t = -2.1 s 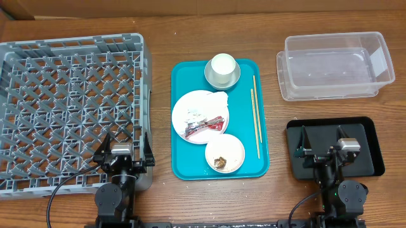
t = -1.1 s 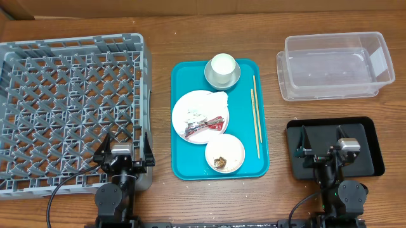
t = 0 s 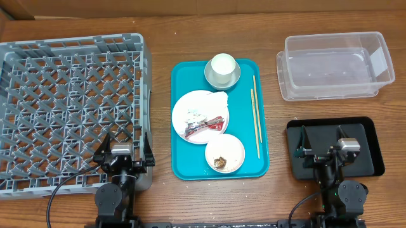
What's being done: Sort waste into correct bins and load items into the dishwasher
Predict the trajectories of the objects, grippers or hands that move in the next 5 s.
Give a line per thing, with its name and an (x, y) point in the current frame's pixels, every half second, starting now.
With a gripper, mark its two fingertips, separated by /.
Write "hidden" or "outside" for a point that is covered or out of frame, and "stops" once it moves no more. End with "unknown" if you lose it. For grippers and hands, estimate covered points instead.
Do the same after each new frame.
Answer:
robot's left gripper: (110, 134)/(145, 133) (110, 134)/(145, 133) (110, 134)/(145, 133) (110, 134)/(145, 133) (124, 123)/(161, 137) (125, 96)/(163, 112) (121, 58)/(158, 69) (53, 87)/(90, 78) (45, 91)/(81, 81) (53, 99)/(87, 88) (53, 99)/(87, 88)
robot's right gripper: (303, 127)/(337, 127) (303, 127)/(337, 127) (303, 127)/(337, 127) (303, 127)/(337, 127) (303, 127)/(337, 127) (303, 127)/(337, 127) (303, 127)/(337, 127) (303, 127)/(337, 127) (310, 135)/(345, 120) (310, 108)/(346, 96) (256, 75)/(280, 61)

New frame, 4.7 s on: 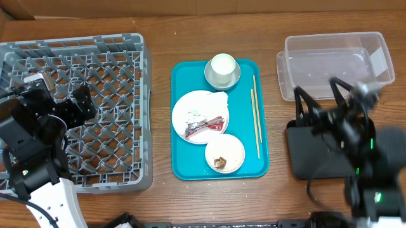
large white napkin: (208, 105) (208, 105) (208, 105) (208, 105) hidden (204, 109) (204, 108) (201, 106) (210, 82) (245, 59) (285, 37)
robot's right gripper: (295, 86)/(327, 77) (235, 85)/(250, 73) (205, 94)/(228, 96) (190, 93)/(219, 91) (193, 110)/(214, 104) (192, 119)/(206, 110) (197, 113)/(200, 111) (193, 98)/(193, 98) (209, 67)/(209, 67) (271, 27)/(271, 27) (302, 21)/(302, 21)

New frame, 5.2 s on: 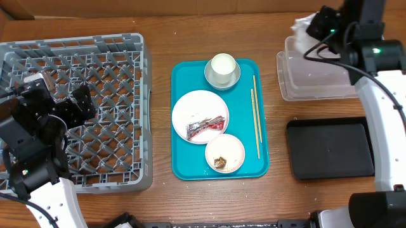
large white napkin: (305, 33) (333, 39) (328, 54) (320, 65) stops
small crumpled white tissue: (199, 117) (199, 117) (199, 117) (199, 117) (198, 117) (198, 117) (197, 117) (207, 107) (257, 55) (304, 51) (322, 61)
robot's right gripper: (320, 19)/(320, 19) (351, 24)/(351, 24) (337, 28)/(351, 40) (286, 35)/(307, 46) (191, 89)/(219, 79) (188, 114)/(206, 102) (195, 119)/(207, 111) (192, 110)/(192, 110) (238, 39)/(238, 39) (331, 30)/(348, 41) (281, 44)/(307, 61)

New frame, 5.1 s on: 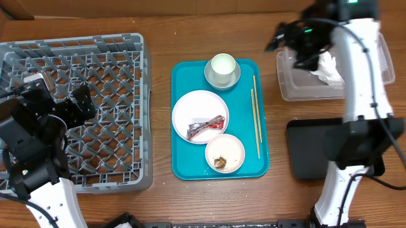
red foil wrapper: (206, 127) (206, 127) (206, 127) (206, 127) (204, 127) (197, 121) (209, 88) (237, 52) (240, 54) stops
robot's right gripper: (264, 52)/(291, 66) (195, 100)/(219, 110) (195, 108)/(212, 124) (193, 115)/(209, 131) (197, 122)/(208, 134) (196, 124)/(196, 124) (203, 78)/(204, 78) (329, 30)/(329, 30) (304, 11)/(322, 28) (239, 46)/(262, 47) (244, 55)/(259, 55)

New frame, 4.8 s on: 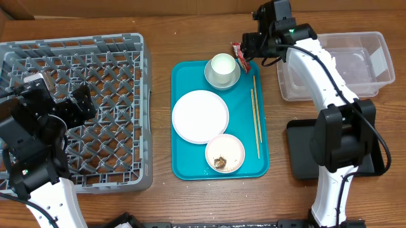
red foil wrapper: (242, 56) (242, 55) (245, 52) (249, 48) (305, 52) (340, 64) (338, 70) stops
robot's right gripper: (243, 48)/(259, 48) (244, 61)/(256, 62) (246, 66)/(254, 66) (251, 59)/(251, 59) (323, 26)/(323, 26) (341, 40)/(343, 58) (320, 9)/(335, 37) (246, 29)/(272, 33) (251, 28)/(279, 32) (329, 18)/(351, 38) (350, 17)/(372, 39)

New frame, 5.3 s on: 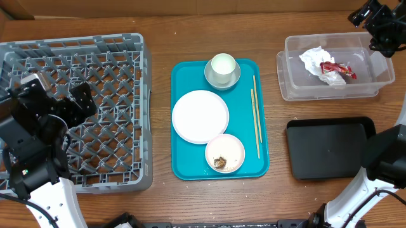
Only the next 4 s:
robot's left gripper: (57, 100)/(87, 86) (61, 103)/(84, 83) (64, 105)/(85, 83) (78, 112)/(89, 85) (103, 93)/(106, 72) (89, 91)/(103, 76) (93, 90)/(117, 77) (119, 85)/(151, 76) (136, 78)/(167, 75)

